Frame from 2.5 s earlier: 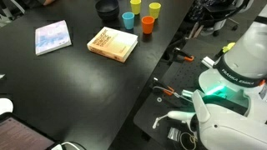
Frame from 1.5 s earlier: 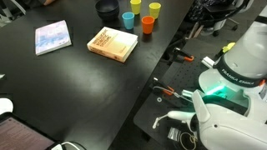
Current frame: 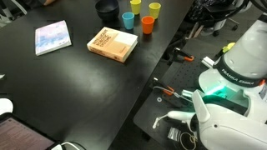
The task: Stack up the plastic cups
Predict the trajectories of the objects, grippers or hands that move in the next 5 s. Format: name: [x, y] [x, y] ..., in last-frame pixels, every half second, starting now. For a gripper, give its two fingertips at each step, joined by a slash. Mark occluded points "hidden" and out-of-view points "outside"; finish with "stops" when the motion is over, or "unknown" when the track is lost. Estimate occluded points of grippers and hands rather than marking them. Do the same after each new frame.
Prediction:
blue plastic cup: [129, 20] [129, 20] [129, 20] [129, 20] [129, 20] [129, 19] [129, 17] [132, 12] [136, 4] [138, 0] [138, 0]
black robot gripper: outside [130, 5]/[144, 3] [128, 10]/[142, 8] [128, 14]/[140, 12] [129, 17]/[139, 16] [131, 15]/[137, 15] [133, 14]/[136, 13] outside outside outside outside

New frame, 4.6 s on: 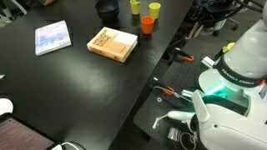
black robot gripper: outside outside outside outside outside outside [136, 3]/[151, 1] [142, 6]/[157, 5] [143, 8]/[158, 7] stops

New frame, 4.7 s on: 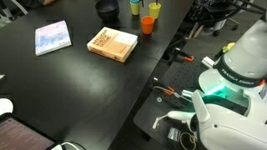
yellow plastic cup: [155, 10] [155, 10] [154, 11] [154, 11] [154, 3] hidden hidden hidden hidden [136, 1] [136, 1]
black robot gripper: [143, 7]/[157, 5] [143, 10]/[155, 8] [146, 11]/[150, 10] [148, 11]/[149, 10] outside outside outside outside outside outside outside

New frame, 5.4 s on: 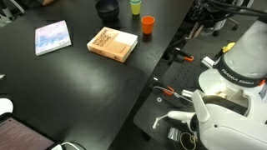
orange plastic cup: [148, 25] [148, 25] [148, 25] [148, 25] [148, 25] [148, 25] [148, 25] [148, 24] [148, 21] [147, 9] [145, 0]
black robot gripper: outside outside [127, 14]/[144, 12] [130, 15]/[147, 13] [133, 16]/[150, 16] [134, 18]/[150, 18] [136, 22]/[148, 21] [139, 24]/[145, 23] [142, 22]/[143, 21] [142, 18]/[144, 17] outside

